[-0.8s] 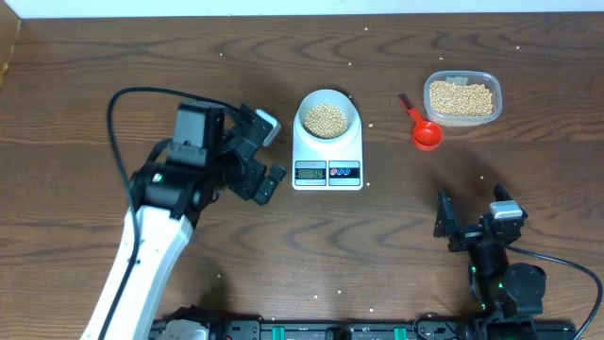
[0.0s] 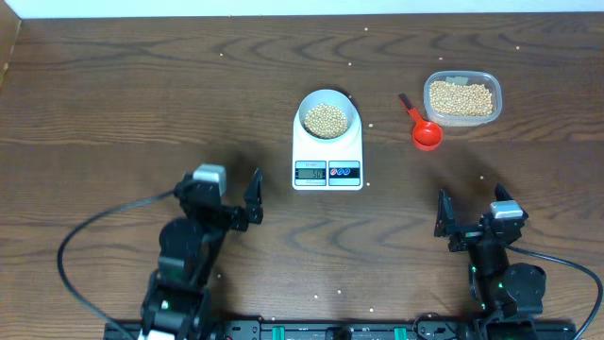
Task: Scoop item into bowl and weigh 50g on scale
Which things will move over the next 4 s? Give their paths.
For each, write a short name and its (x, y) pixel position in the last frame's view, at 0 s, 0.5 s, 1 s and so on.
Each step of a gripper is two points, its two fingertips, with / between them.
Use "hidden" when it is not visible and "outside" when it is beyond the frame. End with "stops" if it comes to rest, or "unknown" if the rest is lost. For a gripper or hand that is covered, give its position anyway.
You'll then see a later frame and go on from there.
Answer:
robot's left gripper: (209, 167)/(257, 172) (187, 190)/(235, 189) (174, 195)/(221, 188) stops

